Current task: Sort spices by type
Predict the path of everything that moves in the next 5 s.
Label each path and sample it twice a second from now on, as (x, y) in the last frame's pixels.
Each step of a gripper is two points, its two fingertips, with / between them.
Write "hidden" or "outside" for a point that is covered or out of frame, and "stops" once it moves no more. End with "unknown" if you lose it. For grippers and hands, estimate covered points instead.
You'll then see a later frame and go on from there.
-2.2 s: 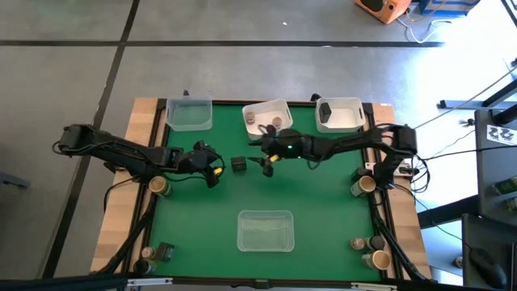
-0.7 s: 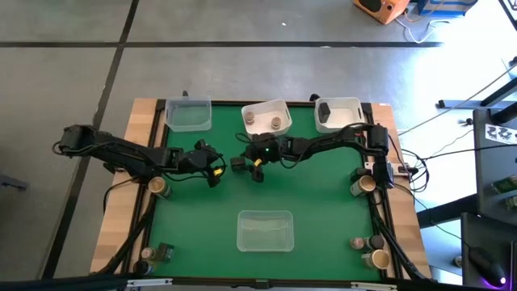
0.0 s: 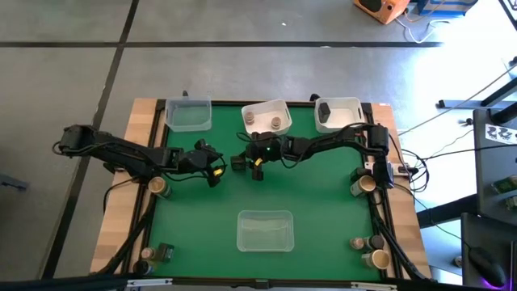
black spice box: (238, 163) (240, 162) (263, 143) (286, 124) (311, 108) (335, 106) (330, 109) stops
robot's right gripper: (240, 165)/(240, 159) (241, 162)/(241, 155) (249, 157)/(249, 150) (272, 137)/(273, 130) (312, 102)/(317, 97) (334, 95)/(340, 93) (334, 100)/(340, 98) (333, 104)/(339, 101) (336, 101)/(342, 99) (338, 107)/(344, 104) (330, 106)/(336, 104)

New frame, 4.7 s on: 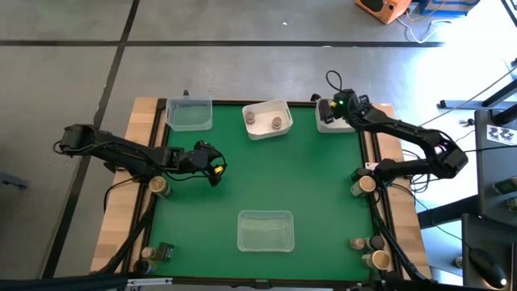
robot's left gripper: (224, 156)/(228, 164) (224, 156)/(228, 164) (223, 156)/(228, 164) (230, 152)/(235, 165) (216, 175)/(220, 189) (214, 208)/(216, 223) (190, 229)/(198, 242) (160, 245)/(174, 252) (158, 245)/(171, 253) (168, 244)/(173, 248) (179, 229)/(183, 234)
robot's right gripper: (336, 105)/(342, 103) (329, 106)/(336, 104) (327, 105)/(337, 100) (305, 119)/(312, 110) (293, 161)/(295, 148) (290, 173)/(291, 159) (288, 176)/(289, 164) (288, 178)/(289, 166) (288, 178)/(290, 166) (288, 178)/(290, 166) (289, 170)/(291, 158)

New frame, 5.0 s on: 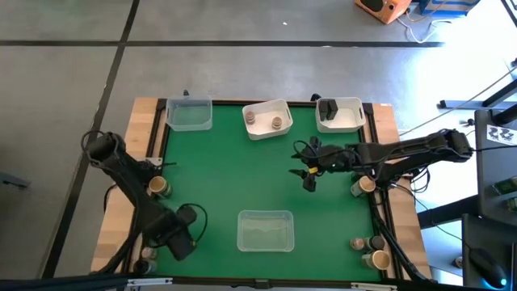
robot's left gripper: (179, 229)/(183, 234) (212, 185)/(214, 192) (234, 159)/(236, 165) (242, 163)/(244, 168) (243, 157)/(245, 164) (244, 152)/(249, 163) (229, 153)/(234, 165) (222, 162)/(228, 172) stops
robot's right gripper: (289, 170)/(291, 158) (290, 171)/(293, 159) (281, 173)/(283, 160) (272, 177)/(273, 165) (269, 175)/(271, 163) (269, 175)/(270, 163) (266, 172)/(268, 157) (255, 171)/(255, 155) (238, 167)/(239, 152) (238, 167)/(238, 152) (240, 166)/(240, 157)

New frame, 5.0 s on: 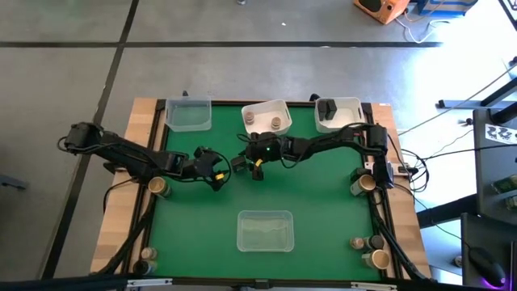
black spice box: (239, 164) (237, 163) (237, 163) (249, 151) (292, 126) (327, 110) (334, 107) hidden hidden hidden hidden
robot's left gripper: (224, 160)/(230, 170) (224, 160)/(230, 170) (224, 160)/(230, 170) (224, 160)/(230, 170) (224, 160)/(230, 171) (224, 160)/(230, 170) (224, 160)/(230, 170) (225, 160)/(230, 170) (224, 160)/(230, 170) (225, 160)/(231, 170) (235, 160)/(237, 173)
robot's right gripper: (240, 166)/(240, 156) (242, 169)/(242, 158) (237, 167)/(237, 157) (242, 159)/(242, 153) (300, 106)/(305, 100) (338, 89)/(345, 86) (340, 96)/(346, 94) (338, 106)/(344, 104) (334, 106)/(346, 103) (327, 100)/(342, 93) (299, 128)/(307, 114)

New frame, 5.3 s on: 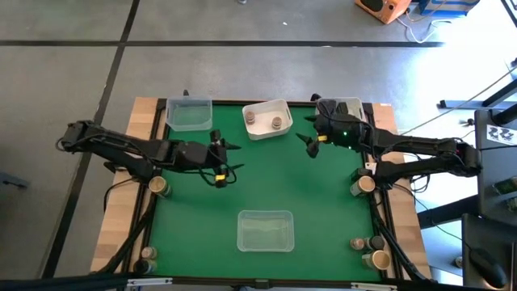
spice canister with tan lid: (161, 187) (161, 187) (161, 187) (161, 187) (161, 187) (161, 187) (165, 183) (169, 179) hidden hidden (194, 112)
robot's left gripper: (242, 148)/(244, 163) (237, 150)/(240, 169) (185, 163)/(190, 181) (167, 176)/(169, 194) (160, 174)/(161, 191) (159, 178)/(158, 193) (162, 183)/(165, 197) (176, 171)/(182, 184) (184, 139)/(193, 150) (190, 104)/(199, 114) (190, 102)/(197, 112)

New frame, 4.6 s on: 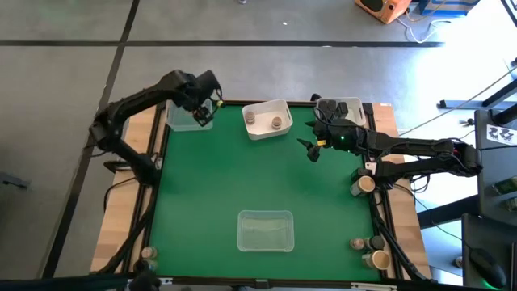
robot's left gripper: (190, 101)/(198, 111) (192, 104)/(199, 114) (192, 106)/(200, 117) (194, 102)/(202, 114) (203, 104)/(212, 117) (210, 132)/(219, 148) (204, 156)/(212, 171) (200, 164)/(208, 179) (217, 180)/(221, 196) (191, 203)/(200, 216) (177, 221)/(187, 233)

